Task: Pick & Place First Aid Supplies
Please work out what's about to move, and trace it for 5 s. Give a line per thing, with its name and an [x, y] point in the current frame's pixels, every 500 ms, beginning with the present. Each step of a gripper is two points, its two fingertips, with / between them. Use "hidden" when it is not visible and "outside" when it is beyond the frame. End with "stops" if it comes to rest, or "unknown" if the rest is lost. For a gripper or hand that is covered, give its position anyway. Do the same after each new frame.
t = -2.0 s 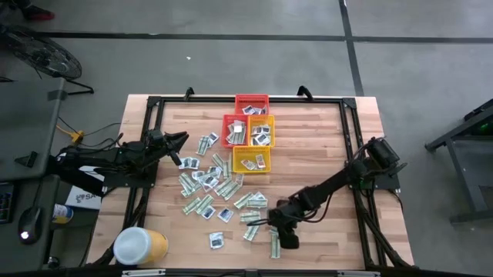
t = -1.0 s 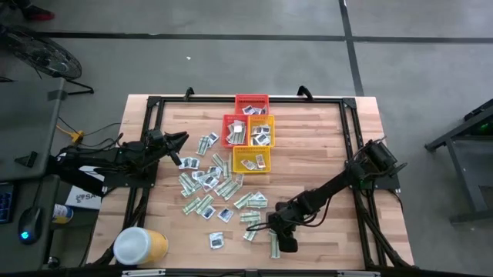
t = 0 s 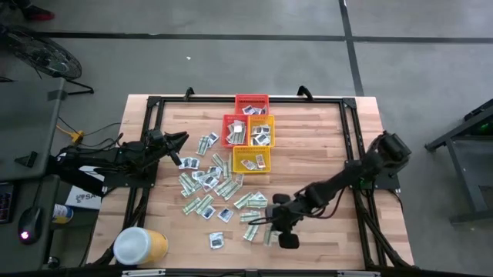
green and white bandage: [269, 233] [258, 198] [248, 162] [237, 126] [236, 131] [235, 135] stops
robot's right gripper: [271, 230]/[271, 230] [263, 203]/[263, 203] [252, 148]/[252, 148] [245, 125]/[245, 125] [240, 129]/[240, 129] [235, 134]/[239, 134] [250, 161]/[254, 156] [271, 198]/[269, 191] [275, 223]/[270, 217] [274, 234]/[268, 230] [273, 235]/[269, 230]

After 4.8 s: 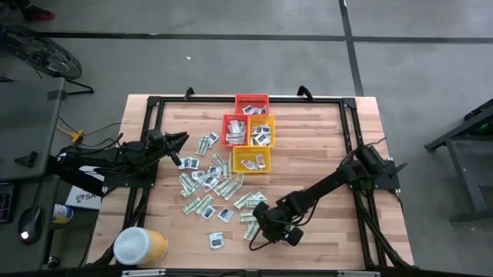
green and white bandage: hidden [278, 234] hidden hidden hidden [237, 133] stops
robot's right gripper: [274, 235]/[268, 230] [271, 232]/[270, 231] [270, 227]/[270, 227] [249, 171]/[249, 171] [242, 128]/[242, 128] [239, 126]/[239, 126] [238, 129]/[240, 125] [254, 157]/[258, 152] [268, 182]/[273, 180] [270, 197]/[275, 197] [263, 206]/[268, 205]

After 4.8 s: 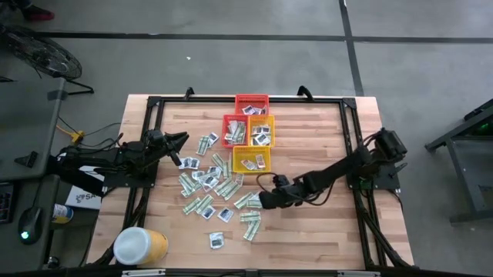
green and white bandage: [257, 203] [257, 203] [256, 203] [254, 203] [246, 198] [234, 174] [235, 158] [236, 142] stops
robot's right gripper: [265, 205]/[270, 205] [262, 205]/[267, 204] [263, 203]/[266, 203] [264, 203]/[264, 203] [253, 203]/[253, 203] [242, 166]/[242, 166] [247, 134]/[247, 134] [243, 135]/[243, 134] [242, 136]/[246, 135] [258, 177]/[260, 171] [264, 200]/[268, 197]

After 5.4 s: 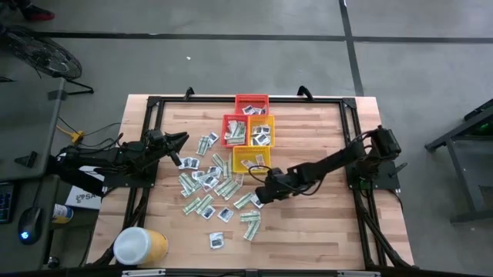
square wipe packet: [258, 199] [255, 199] [253, 198] [251, 197] [250, 195] [248, 193] [247, 193] [247, 193] [252, 175] [257, 157] [261, 138]
robot's right gripper: [263, 200]/[270, 198] [256, 205]/[264, 204] [257, 200]/[263, 199] [257, 197]/[262, 197] [255, 192]/[261, 192] [255, 189]/[259, 187] [255, 192]/[258, 191] [257, 193]/[258, 192] [256, 192]/[256, 192] [252, 174]/[252, 174] [270, 140]/[270, 140]

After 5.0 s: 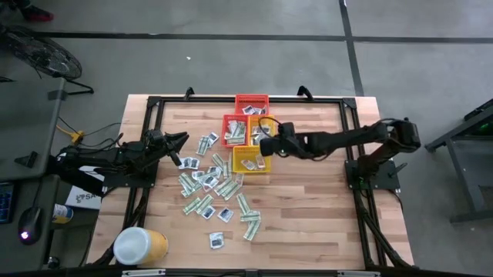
green and white bandage: [250, 216] [250, 216] [250, 216] [250, 216] [250, 216] [250, 216] [250, 216] [250, 216] [251, 213] [254, 207] [259, 207]
green and white bandage: [250, 218] [250, 218] [250, 218] [250, 218] [250, 218] [250, 218] [250, 218] [250, 218] [251, 214] [254, 209] [259, 210]
robot's right gripper: [270, 140]/[270, 140] [269, 135]/[269, 135] [268, 134]/[269, 133] [261, 150]/[265, 146] [263, 191]/[268, 188] [259, 213]/[264, 210] [256, 217]/[261, 215] [258, 214]/[259, 214] [257, 211]/[257, 211] [260, 207]/[260, 207] [269, 207]/[269, 207]

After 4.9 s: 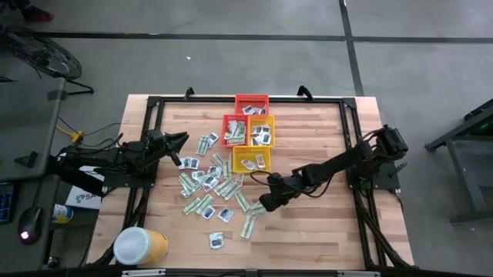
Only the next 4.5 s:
green and white bandage: [258, 206] [264, 210] [265, 211] [263, 211] [253, 204] [244, 168] [237, 137] stops
robot's right gripper: [268, 206]/[268, 206] [275, 210]/[275, 209] [274, 211]/[276, 210] [273, 210]/[273, 210] [258, 205]/[258, 205] [244, 169]/[244, 169] [242, 134]/[242, 134] [240, 130]/[240, 130] [237, 135]/[240, 134] [247, 167]/[252, 164]

